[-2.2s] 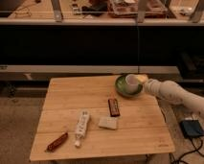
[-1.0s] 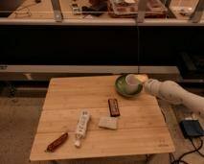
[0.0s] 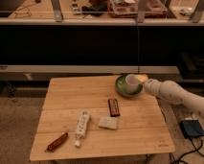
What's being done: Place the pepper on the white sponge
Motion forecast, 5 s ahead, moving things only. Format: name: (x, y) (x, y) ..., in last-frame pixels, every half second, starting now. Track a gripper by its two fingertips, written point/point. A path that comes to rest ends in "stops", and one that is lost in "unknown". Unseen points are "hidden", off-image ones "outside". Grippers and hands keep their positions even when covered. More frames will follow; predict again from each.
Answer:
robot's right gripper: (140, 89)/(133, 77) (135, 83)/(125, 72) (120, 87)/(105, 85) (109, 94)/(92, 98) (99, 92)/(83, 101) (76, 96)/(60, 113) (75, 99)/(59, 115) (75, 107)/(57, 120) (58, 115)/(40, 130) (47, 123)/(33, 143) (46, 124)/(32, 144)

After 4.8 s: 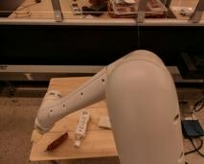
dark red pepper: (57, 142) (57, 142) (57, 142) (57, 142) (57, 142) (57, 142) (57, 142) (57, 142) (57, 142) (59, 139) (50, 131)
robot's right gripper: (46, 124)/(32, 144) (46, 124)/(32, 144) (47, 127)/(37, 149) (47, 127)/(38, 149) (51, 126)/(45, 148) (51, 126)/(46, 148) (51, 131)/(48, 153) (52, 131)/(50, 153) (52, 132)/(51, 152) (52, 137)/(51, 146) (43, 133)/(43, 142)

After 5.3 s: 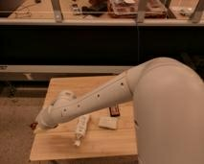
dark red pepper: (44, 126) (56, 119) (68, 113) (85, 111) (99, 114) (104, 114) (105, 113) (106, 110) (108, 111) (110, 111) (112, 112)
robot's right gripper: (36, 124)/(35, 134) (47, 114)/(45, 123) (59, 107)/(57, 116) (79, 107)/(75, 115) (97, 111)/(92, 118) (98, 111)/(93, 119) (97, 114)/(97, 115) (98, 109)/(97, 110) (103, 110)/(103, 111) (108, 108)/(108, 109) (106, 110)/(106, 112)

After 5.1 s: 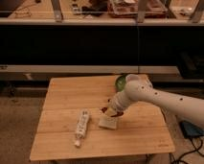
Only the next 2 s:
dark red pepper: (112, 112) (111, 114) (110, 118) (109, 120) (108, 120)
robot's right gripper: (107, 111)/(106, 112) (105, 113)/(105, 114) (105, 118)/(104, 119) (103, 119)/(102, 120) (103, 118)/(102, 119)

